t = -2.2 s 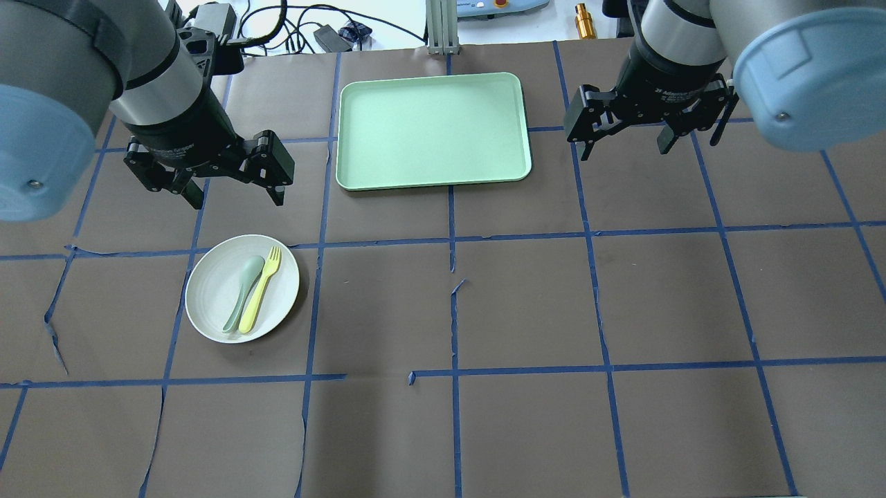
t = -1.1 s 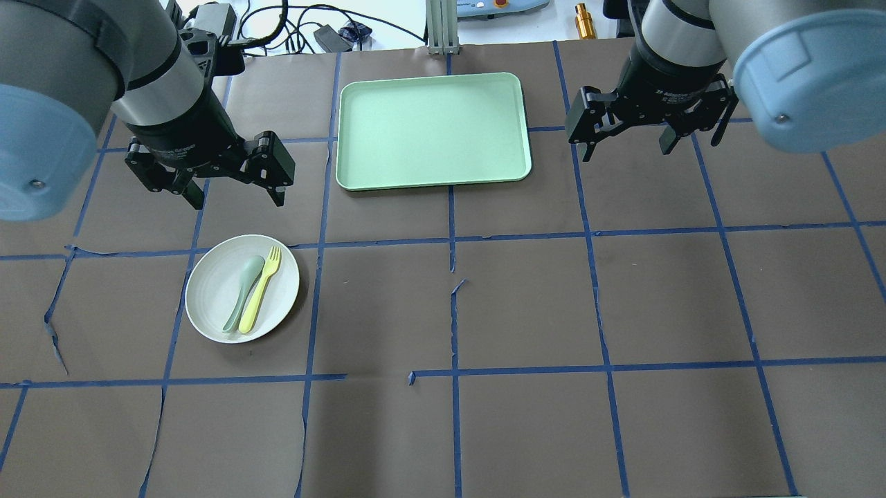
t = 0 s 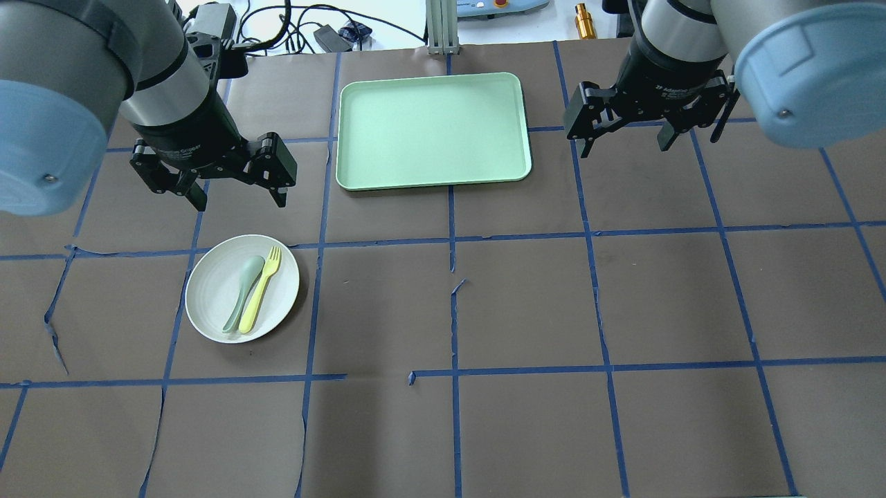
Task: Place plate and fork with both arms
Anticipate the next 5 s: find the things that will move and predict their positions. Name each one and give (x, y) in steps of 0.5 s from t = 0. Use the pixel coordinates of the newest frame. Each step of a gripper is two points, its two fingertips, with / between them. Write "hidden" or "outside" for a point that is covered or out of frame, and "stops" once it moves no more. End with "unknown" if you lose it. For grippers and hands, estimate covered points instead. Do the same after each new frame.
white round plate: (242, 288) (242, 288) (242, 288) (242, 288) (242, 288) (242, 289) (249, 278) (281, 222) (329, 157) (396, 124) (419, 117)
yellow plastic fork: (260, 289) (260, 289) (260, 289) (260, 289) (260, 289) (258, 293) (263, 283) (296, 226) (343, 160) (407, 127) (429, 120)
pale green spoon: (244, 292) (244, 292) (244, 292) (244, 292) (244, 292) (244, 293) (250, 282) (281, 228) (328, 167) (392, 132) (414, 126)
robot's left gripper: (207, 205)/(280, 200) (164, 217)/(230, 211) (154, 258)/(206, 254) (158, 287)/(200, 284) (174, 297)/(201, 295) (186, 300)/(199, 299) (197, 285)/(199, 284) (226, 234)/(228, 234) (278, 173)/(280, 172) (349, 138)/(350, 137) (376, 134)/(378, 133)

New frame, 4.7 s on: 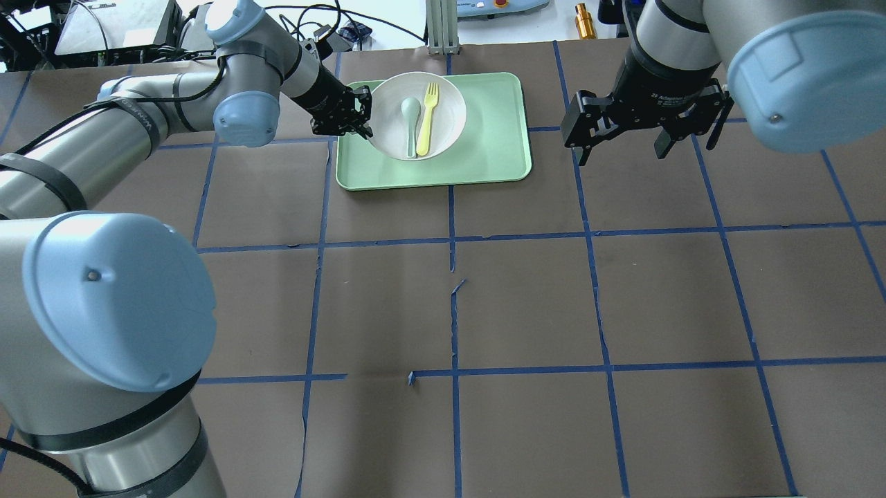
robot's left gripper: (364, 134)/(365, 133) (377, 136)/(379, 135) (358, 134)/(376, 125) (268, 148)/(313, 134) (233, 158)/(289, 149) (248, 161)/(315, 154) (227, 168)/(299, 163) (224, 171)/(296, 166) stops
robot's right gripper: (584, 158)/(656, 153) (583, 159)/(656, 153) (584, 158)/(656, 153) (584, 158)/(656, 153) (584, 158)/(656, 153) (584, 158)/(656, 153) (579, 148)/(650, 142) (497, 125)/(554, 113) (429, 116)/(476, 114) (420, 130)/(456, 133) (429, 133)/(446, 135)

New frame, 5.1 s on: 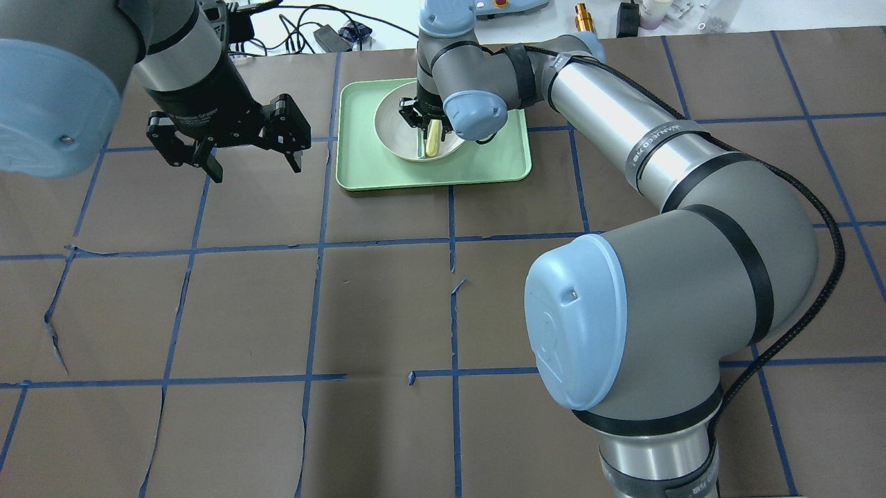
yellow plastic fork: (436, 123) (436, 123) (437, 123) (438, 118) (462, 105) (486, 110) (494, 119) stops
robot's right gripper: (429, 133)/(446, 135) (428, 132)/(444, 135) (431, 133)/(446, 135) (435, 130)/(445, 132) (453, 108)/(463, 108) (490, 122)/(500, 121) (490, 131)/(508, 130) (491, 108)/(539, 104) (578, 105)/(642, 104) (614, 137)/(689, 139) (619, 167)/(695, 168)

